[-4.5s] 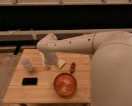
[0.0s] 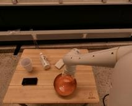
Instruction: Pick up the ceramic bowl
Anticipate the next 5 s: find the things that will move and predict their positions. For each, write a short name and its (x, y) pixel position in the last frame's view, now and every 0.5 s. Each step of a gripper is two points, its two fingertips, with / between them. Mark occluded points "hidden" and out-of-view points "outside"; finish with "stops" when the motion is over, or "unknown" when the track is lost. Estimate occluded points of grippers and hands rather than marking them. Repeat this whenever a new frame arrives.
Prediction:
robot's right gripper: (62, 75)/(74, 77) (62, 76)/(74, 78) (63, 77)/(75, 79) (65, 77)/(77, 79) (68, 78)/(79, 81) (70, 80)/(75, 81) (73, 77)/(75, 78) (70, 77)/(78, 78) (67, 77)/(82, 79) (69, 80)/(84, 81) (74, 84)/(88, 86)

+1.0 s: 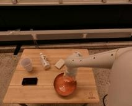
orange ceramic bowl: (65, 84) (65, 84) (65, 84) (65, 84) (65, 84) (65, 84) (65, 84) (65, 84) (65, 84) (65, 84) (69, 85)
robot's right gripper: (63, 77)/(75, 79) (65, 77)/(77, 79) (68, 78)/(79, 81) (70, 80)/(75, 81) (73, 77)/(75, 78) (70, 77)/(78, 78) (67, 77)/(82, 79) (69, 80)/(84, 81) (74, 84)/(88, 86) (73, 86)/(86, 87) (77, 86)/(82, 86)

